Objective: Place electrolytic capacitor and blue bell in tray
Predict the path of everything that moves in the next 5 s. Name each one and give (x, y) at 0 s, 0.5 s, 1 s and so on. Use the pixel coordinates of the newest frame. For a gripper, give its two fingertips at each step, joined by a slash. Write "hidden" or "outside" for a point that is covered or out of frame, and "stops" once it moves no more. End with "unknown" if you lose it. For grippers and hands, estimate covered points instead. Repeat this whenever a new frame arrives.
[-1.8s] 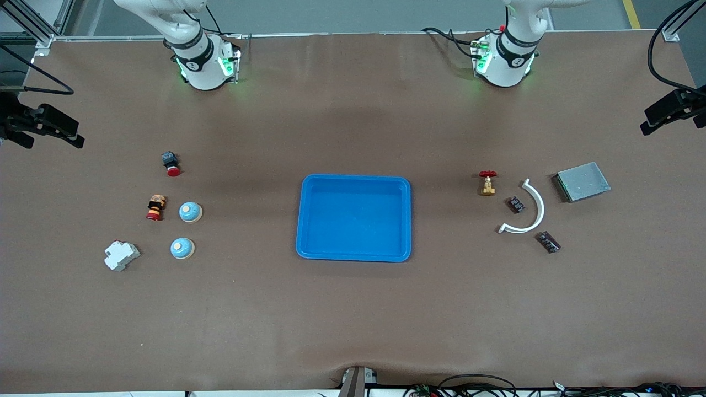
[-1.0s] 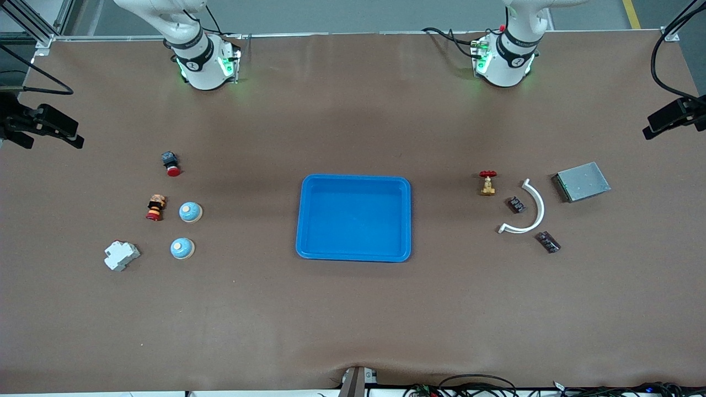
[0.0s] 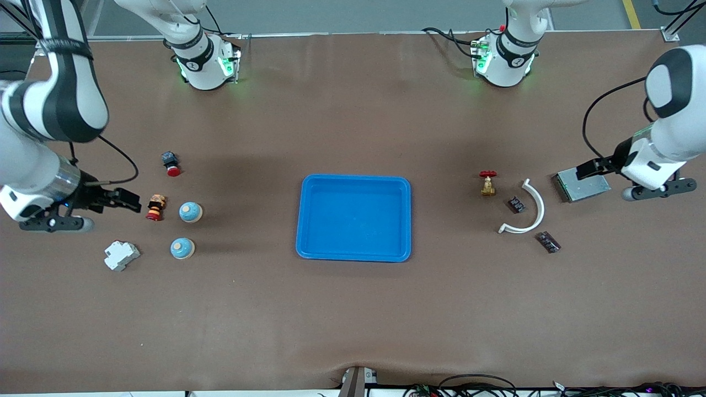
blue bell: (182, 248) (182, 248) (182, 248) (182, 248) (182, 248) (220, 236) (258, 224) (293, 210) (320, 198) (323, 201) (325, 206)
small black electrolytic capacitor: (515, 204) (515, 204) (515, 204) (515, 204) (515, 204) (483, 205) (450, 206) (418, 209) (391, 214) (387, 209) (388, 205)
robot's left gripper: (580, 176)/(615, 170) (549, 187)/(577, 181) (517, 202)/(537, 195) (512, 205)/(527, 200) (513, 204)/(522, 201) (514, 209)/(523, 204) (460, 207)/(468, 200) (410, 207)/(417, 199) (389, 210)/(395, 202) (383, 211)/(391, 195) (429, 228)/(442, 200)
robot's right gripper: (103, 209)/(138, 208) (129, 236)/(160, 236) (155, 249)/(184, 248) (168, 253)/(195, 251) (169, 252)/(196, 251) (181, 241)/(201, 240) (228, 227)/(249, 230) (296, 205)/(316, 211) (309, 193)/(328, 199) (312, 200)/(331, 206) (316, 205)/(333, 211)

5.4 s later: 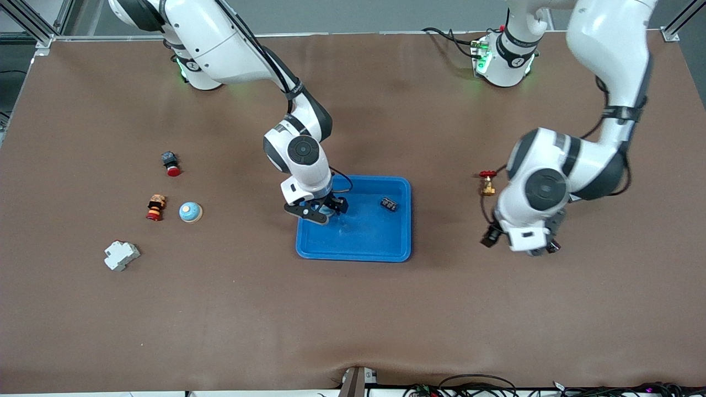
blue bell: (191, 212) (191, 212) (191, 212) hidden (191, 212) (191, 212) (191, 212) (191, 212) (198, 210) (232, 217) (272, 226)
larger black electrolytic capacitor: (548, 241) (548, 241) (548, 241) (549, 242) (550, 244) (543, 243) (491, 235) (434, 232) (398, 231) (392, 230) (391, 228)
robot's left gripper: (489, 236)/(506, 209) (545, 241)/(566, 218) (551, 249)/(570, 228) (545, 248)/(559, 234) (550, 245)/(556, 239) (543, 247)/(549, 240) (491, 238)/(497, 230) (431, 233)/(436, 224) (398, 236)/(402, 227) (387, 230)/(391, 221) (394, 257)/(405, 231)
robot's right gripper: (314, 204)/(338, 212) (315, 198)/(342, 207) (273, 223)/(303, 225) (186, 247)/(218, 243) (176, 231)/(206, 225) (157, 228)/(186, 223) (170, 219)/(197, 216) (176, 216)/(203, 213) (188, 215)/(207, 212) (228, 208)/(248, 212) (291, 210)/(311, 218)

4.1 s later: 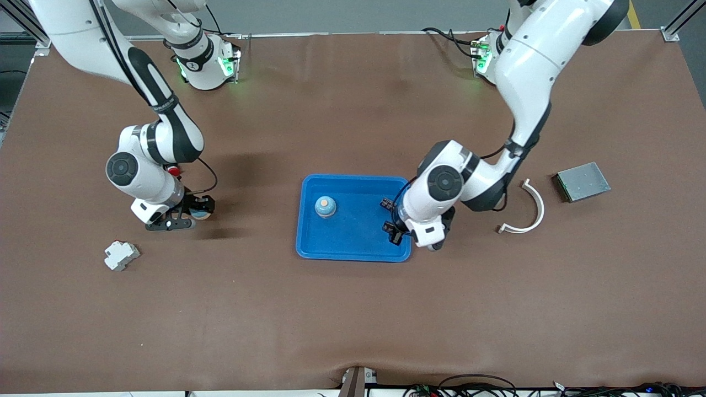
blue bell: (200, 210) (239, 219) (279, 228) (318, 237) (325, 239) (326, 238) (325, 236) stops
robot's left gripper: (394, 234)/(398, 226) (388, 232)/(392, 221) (401, 262)/(414, 235) (482, 267)/(509, 246) (559, 232)/(596, 215) (608, 173)/(654, 163) (627, 127)/(674, 118) (622, 127)/(668, 118) (611, 127)/(657, 120) (609, 128)/(655, 121) (605, 132)/(651, 126)
robot's right gripper: (191, 212)/(210, 211) (242, 205)/(263, 210) (295, 214)/(314, 223) (309, 234)/(327, 244) (319, 236)/(337, 245) (315, 238)/(334, 245) (313, 235)/(332, 241) (313, 230)/(336, 238) (307, 221)/(335, 230) (298, 222)/(328, 230) (215, 253)/(249, 254)

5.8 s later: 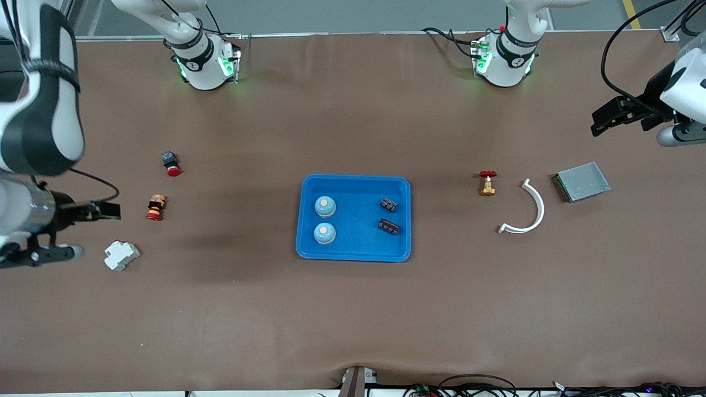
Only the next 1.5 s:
robot's left gripper: (593, 133)/(639, 128) (589, 132)/(634, 128) (601, 124)/(647, 119) (601, 119)/(649, 116)
robot's right gripper: (76, 219)/(117, 214) (31, 174)/(78, 171) (24, 148)/(70, 148) (24, 130)/(69, 131)

